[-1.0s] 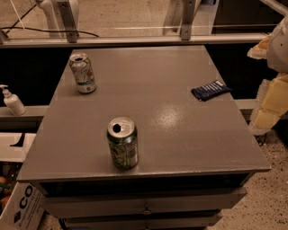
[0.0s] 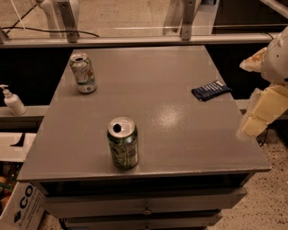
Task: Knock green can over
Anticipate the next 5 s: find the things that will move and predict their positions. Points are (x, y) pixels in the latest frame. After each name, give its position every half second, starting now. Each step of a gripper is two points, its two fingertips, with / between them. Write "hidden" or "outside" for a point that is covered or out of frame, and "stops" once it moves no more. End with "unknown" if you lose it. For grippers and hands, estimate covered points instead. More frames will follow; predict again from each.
green soda can: (123, 143) (123, 143) (123, 143) (123, 143) (123, 143) (123, 143) (123, 143) (122, 140) (123, 134) (124, 117) (132, 106)
robot gripper: (242, 136)/(241, 66) (220, 140)/(222, 73) (202, 144)/(206, 77) (189, 146)/(195, 80) (173, 148)/(184, 82) (152, 153)/(167, 86) (128, 160)/(143, 94) (116, 153)/(134, 91) (117, 133)/(140, 80) (125, 112)/(156, 72) (132, 111)/(164, 75)

